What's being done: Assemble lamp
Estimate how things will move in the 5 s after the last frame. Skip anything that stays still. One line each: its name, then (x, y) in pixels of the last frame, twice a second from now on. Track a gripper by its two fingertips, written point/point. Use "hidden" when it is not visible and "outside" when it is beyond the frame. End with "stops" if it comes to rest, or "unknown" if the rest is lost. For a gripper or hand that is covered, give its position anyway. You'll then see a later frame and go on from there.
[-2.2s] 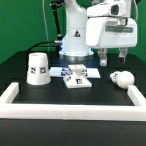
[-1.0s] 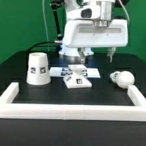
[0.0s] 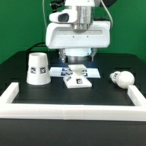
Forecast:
white lamp base: (78, 78) (78, 78) (78, 78) (77, 78) (77, 78) (77, 78) (77, 78) (84, 82) (97, 88) (108, 95) (118, 100)
gripper: (67, 62)/(88, 61) (67, 63)/(87, 61) (67, 64)/(87, 61) (66, 68)/(85, 66) (67, 71)/(85, 69) (69, 71)/(83, 69) (69, 71)/(84, 69) (76, 75)/(92, 74) (89, 80)/(106, 79) (100, 86)/(118, 86) (111, 92)/(132, 92)

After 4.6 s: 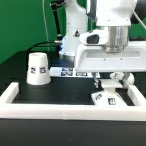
white lamp base: (110, 96) (120, 101) stops
gripper: (102, 88)/(121, 87) (111, 92)/(132, 92) (110, 92)/(133, 92) (100, 75)/(123, 74) (107, 64)/(126, 62) (107, 65)/(125, 62) (114, 67)/(131, 64) (119, 70)/(135, 66) (121, 69)/(137, 66) (118, 71)/(134, 67) (114, 70)/(131, 67)

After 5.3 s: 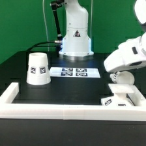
white light bulb: (123, 79) (123, 79) (122, 79) (122, 79) (120, 72) (116, 64) (110, 57) (105, 51) (106, 56) (107, 57) (108, 57)
gripper: (115, 72)/(132, 69) (115, 80)/(132, 77) (114, 84)/(131, 81) (116, 84)/(129, 81) (114, 79)/(127, 76) (105, 60)/(120, 57) (103, 64)/(118, 60) (97, 56)/(114, 53) (98, 60)/(115, 58) (96, 56)/(114, 56) (103, 54)/(120, 54)

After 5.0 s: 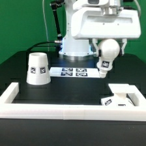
white light bulb: (108, 57) (117, 55) (125, 54) (127, 59) (126, 61) (126, 63) (126, 65) (127, 66) (127, 69) (126, 70) (125, 69)
gripper: (103, 54)/(120, 54) (114, 50)/(132, 49) (118, 55)/(136, 54) (119, 57)/(137, 56) (118, 59)/(137, 59) (118, 61)/(137, 61) (118, 63)/(136, 63) (120, 65)/(138, 64) (119, 69)/(137, 68) (120, 68)/(137, 68) (117, 67)/(135, 68)

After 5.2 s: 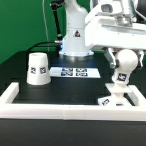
white lamp base: (117, 101) (115, 100) (114, 100) (114, 100) (114, 100) (114, 100) (115, 100) (115, 99) (116, 99) (118, 99) (120, 99)
white light bulb: (125, 69) (120, 70) (119, 71) (117, 70) (115, 70) (115, 70) (116, 70) (117, 70) (118, 70) (119, 70) (121, 69)
gripper: (117, 67)/(136, 68) (114, 66)/(132, 68) (110, 68)/(129, 69) (109, 68)/(131, 70) (108, 58)/(130, 60) (111, 58)/(133, 59) (108, 63)/(130, 61) (108, 66)/(130, 63) (109, 66)/(127, 64) (109, 66)/(128, 64) (111, 65)/(134, 64)

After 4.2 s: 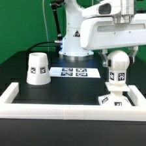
white lamp base: (117, 99) (118, 99) (120, 99) (122, 99) stops
white light bulb: (118, 70) (120, 70) (121, 69) (123, 69) (124, 70) stops
gripper: (110, 66)/(128, 64) (108, 65)/(129, 63) (111, 64)/(133, 64) (113, 63)/(132, 65) (112, 64)/(136, 65) (112, 65)/(139, 64) (112, 67)/(137, 64) (116, 68)/(134, 65) (120, 69)/(129, 66) (124, 70)/(124, 66) (126, 70)/(122, 67)

